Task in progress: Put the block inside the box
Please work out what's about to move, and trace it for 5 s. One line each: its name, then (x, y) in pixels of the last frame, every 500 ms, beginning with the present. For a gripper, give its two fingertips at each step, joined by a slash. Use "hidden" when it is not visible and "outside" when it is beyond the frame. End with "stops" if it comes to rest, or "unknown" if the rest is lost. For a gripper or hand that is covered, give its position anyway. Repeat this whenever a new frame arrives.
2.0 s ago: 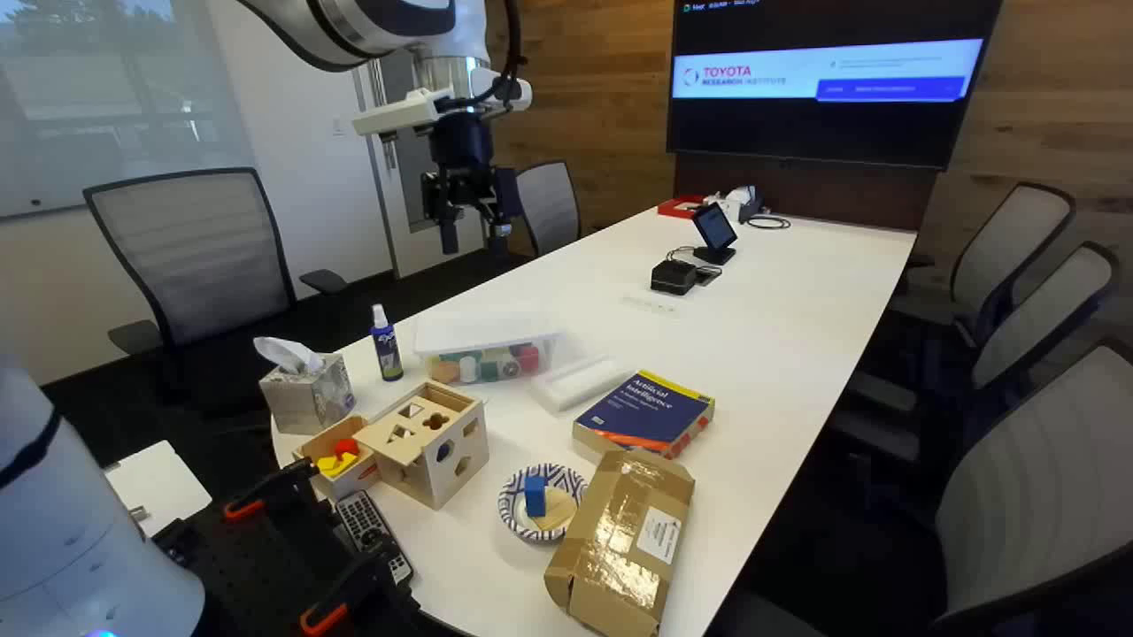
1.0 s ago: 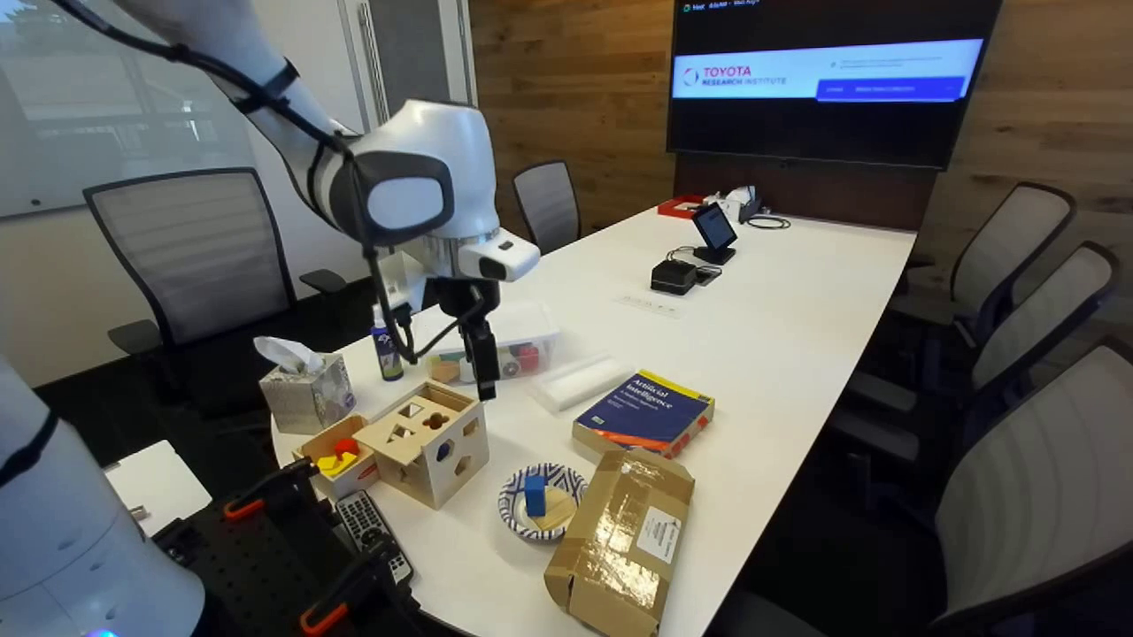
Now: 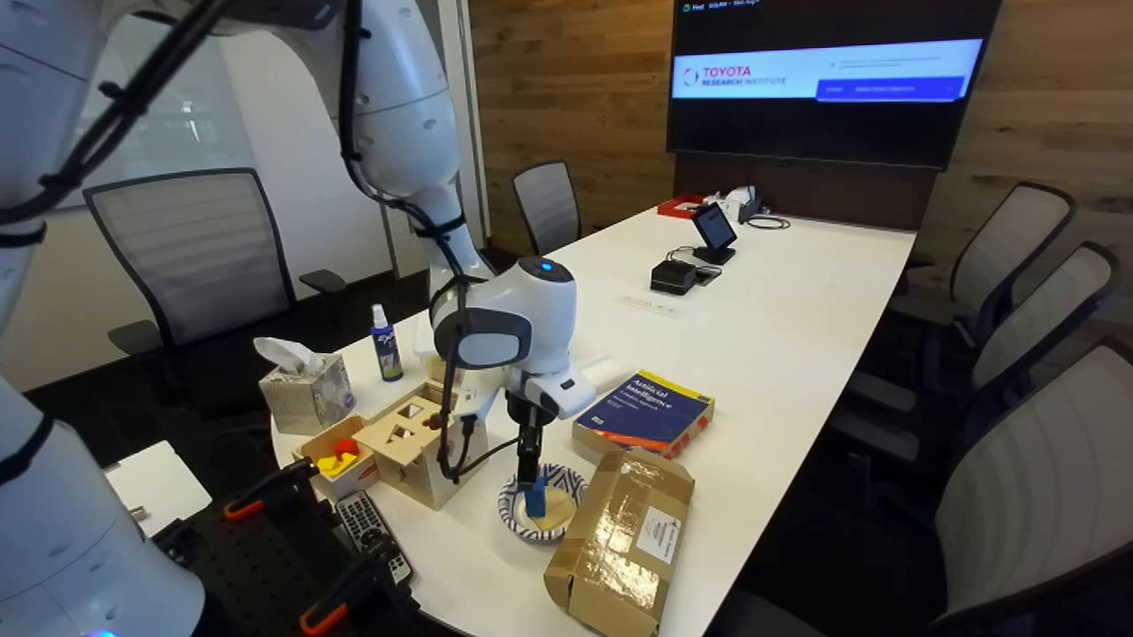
blue block: (535, 495) (535, 495) (535, 494) (539, 487) (534, 445) (500, 389) (450, 376) (423, 384) (414, 390) (405, 395) (405, 396)
gripper: (527, 487)/(529, 445) (530, 504)/(535, 461) (533, 499)/(536, 474) (535, 493)/(536, 477) (536, 445)/(531, 435) (508, 372)/(496, 367) (455, 372)/(442, 367) (418, 384)/(405, 378) (411, 386)/(398, 380) stops

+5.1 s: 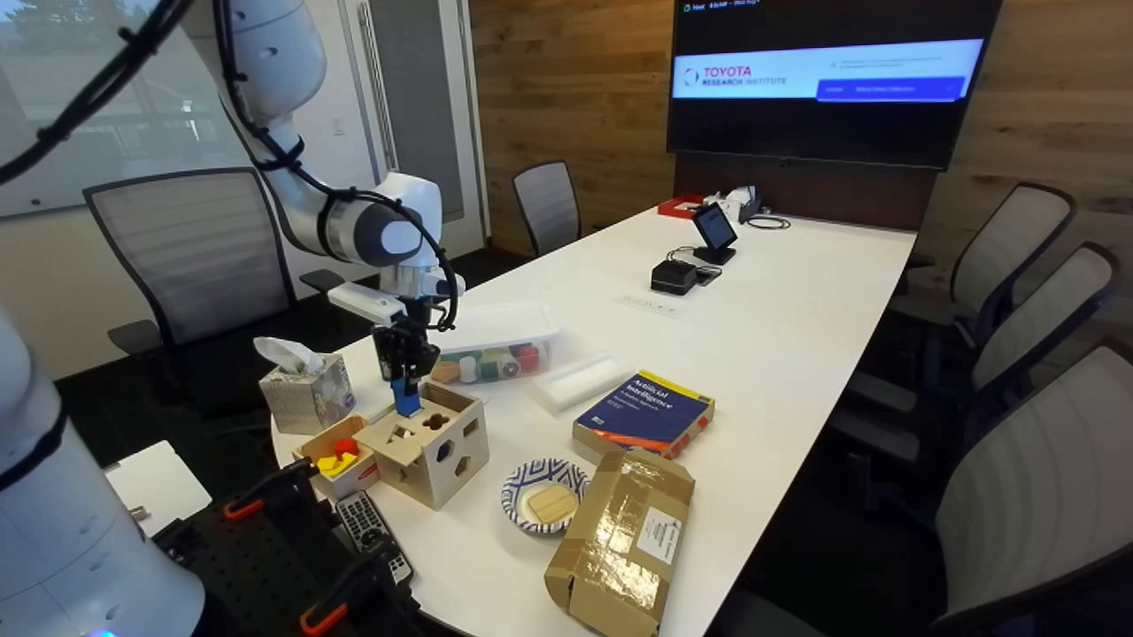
blue block: (405, 396) (409, 398) (411, 411) stops
gripper: (411, 393)/(399, 387) (414, 396)/(402, 389) (418, 401)/(402, 393) (425, 397)/(395, 377) (393, 390)/(379, 363) (363, 391)/(371, 364) (346, 411)/(369, 385) (337, 422)/(365, 396) (338, 426)/(366, 399) (323, 448)/(351, 421) (315, 453)/(345, 428)

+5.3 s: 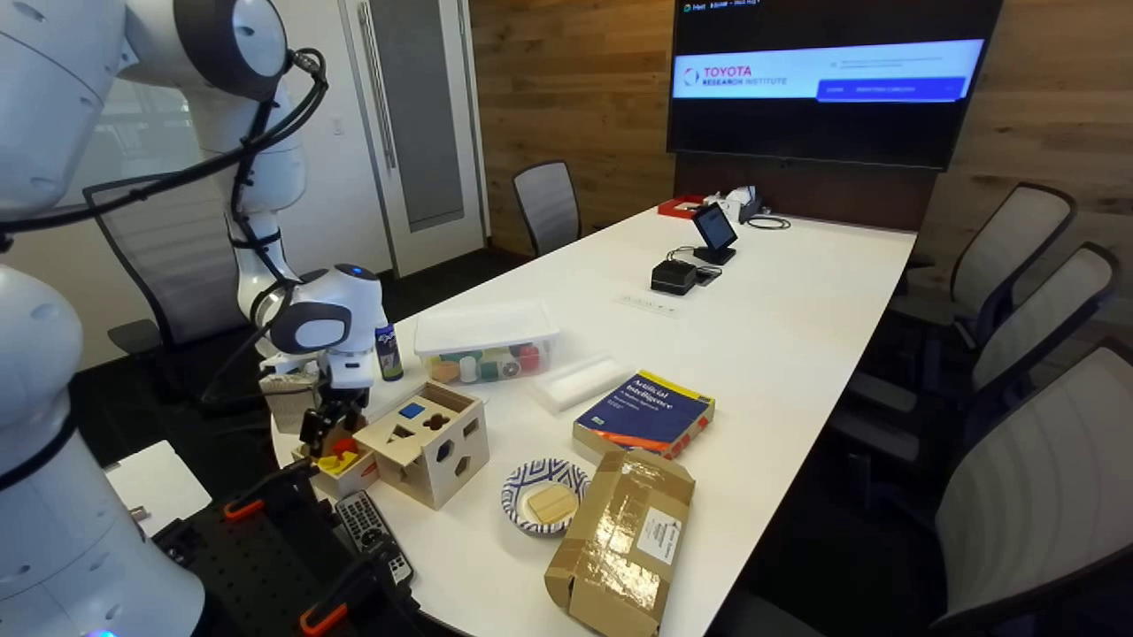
red block: (347, 449) (346, 449) (345, 448) (344, 448) (326, 451) (324, 438) (345, 402) (370, 386) (387, 387) (395, 396) (405, 401)
gripper: (320, 454)/(350, 430) (323, 456)/(351, 434) (334, 447)/(345, 438) (333, 446)/(344, 438) (317, 449)/(329, 441) (311, 436)/(323, 427) (331, 402)/(343, 393) (359, 376)/(372, 367) (376, 383)/(390, 375) (382, 392)/(397, 384) (391, 398)/(406, 390)

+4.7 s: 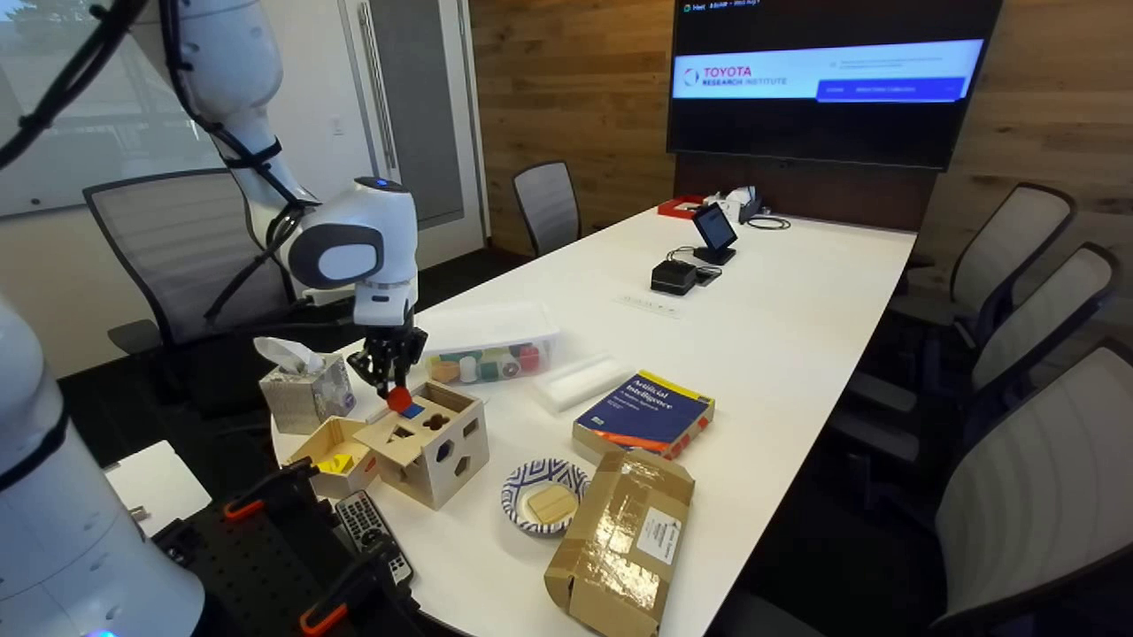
red block: (398, 400) (410, 402) (411, 400) (417, 397) (425, 395) (417, 401) (410, 407) (404, 412) hidden hidden hidden
gripper: (386, 395)/(401, 387) (397, 397)/(411, 388) (398, 394)/(412, 386) (401, 396)/(416, 388) (412, 392)/(425, 383) (413, 389)/(426, 381) (394, 414)/(408, 408) (394, 411)/(408, 406) (384, 425)/(410, 415) (375, 426)/(415, 408) (349, 413)/(393, 391)

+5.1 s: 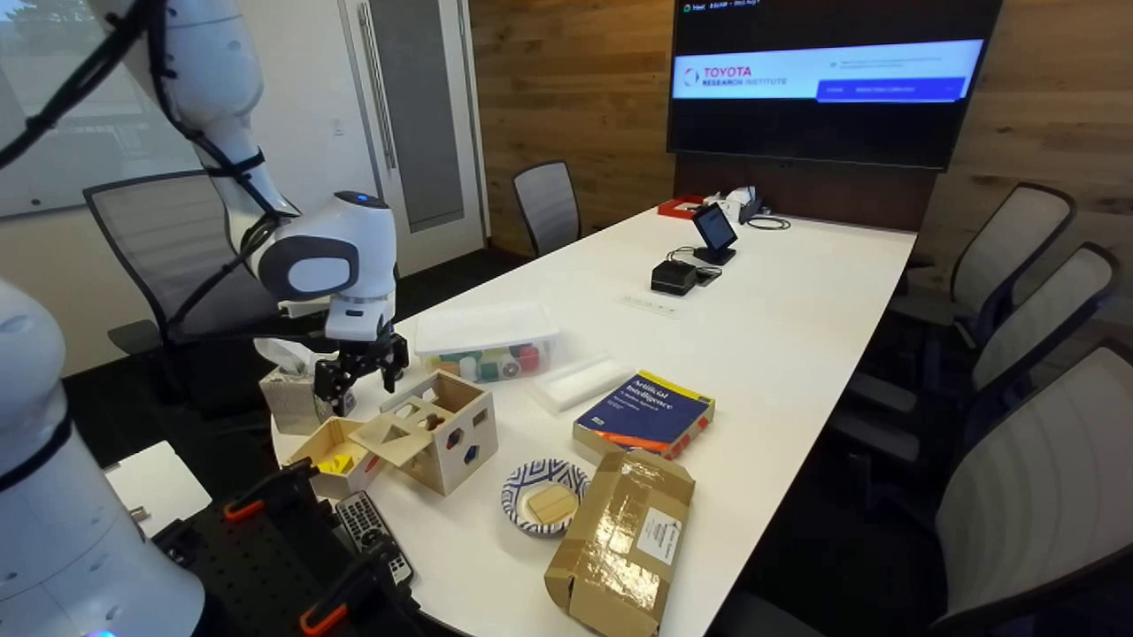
wooden shape sorter box: (439, 434) (439, 434) (439, 434) (439, 434) (445, 429) (456, 422) (466, 416) stops
wooden sliding lid with shape holes: (402, 430) (402, 430) (402, 430) (402, 430) (409, 426) (425, 418) (441, 407) (450, 400) (457, 393) (464, 387) (466, 386)
gripper: (342, 412)/(388, 390) (315, 425)/(368, 405) (300, 446)/(359, 432) (291, 463)/(352, 454) (303, 471)/(362, 459) (327, 464)/(382, 446) (351, 462)/(400, 437) (376, 450)/(421, 422) (395, 440)/(436, 412) (379, 447)/(422, 420) (362, 435)/(404, 405)

